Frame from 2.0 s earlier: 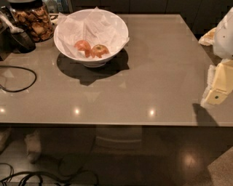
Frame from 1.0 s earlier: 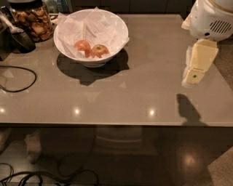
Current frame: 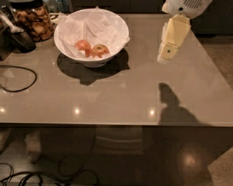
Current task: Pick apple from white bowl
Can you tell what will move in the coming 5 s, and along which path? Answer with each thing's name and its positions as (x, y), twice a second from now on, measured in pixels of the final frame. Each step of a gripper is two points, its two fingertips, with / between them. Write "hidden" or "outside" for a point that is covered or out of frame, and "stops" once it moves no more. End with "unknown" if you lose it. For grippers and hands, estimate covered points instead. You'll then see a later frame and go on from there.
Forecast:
robot gripper: (162, 62)/(165, 39) (150, 51)/(153, 28) (144, 48)/(147, 25) (135, 42)/(138, 21) (126, 37)/(129, 18) (121, 37)/(123, 19) (115, 39)/(117, 22) (109, 41)/(110, 25) (104, 44)/(105, 28) (102, 48)/(103, 32) (102, 49)/(102, 34)

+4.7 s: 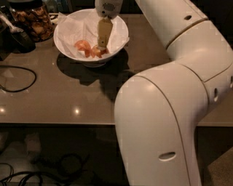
robot gripper: (102, 49)/(102, 33) (102, 50)/(103, 34) (102, 51)/(103, 35) (102, 52)/(103, 37) (102, 53)/(102, 39) (102, 55)/(103, 41) (102, 56)/(103, 42) (102, 56)/(103, 42) (100, 56)/(101, 41) (100, 56)/(101, 42) (101, 58)/(101, 43)

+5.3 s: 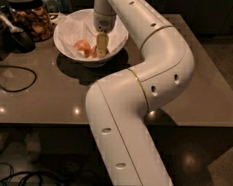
red-yellow apple: (100, 52) (100, 52) (100, 52) (100, 52) (100, 52) (99, 52) (99, 50) (99, 43) (100, 39) (96, 34) (93, 29)
robot gripper: (101, 58)/(102, 44) (100, 59)/(101, 45) (100, 60)/(101, 46) (100, 61)/(101, 47) (100, 60)/(101, 49) (99, 59)/(101, 49) (99, 57)/(100, 47) (99, 51)/(100, 40) (99, 48)/(100, 36) (96, 44)/(98, 30) (94, 40)/(95, 25)

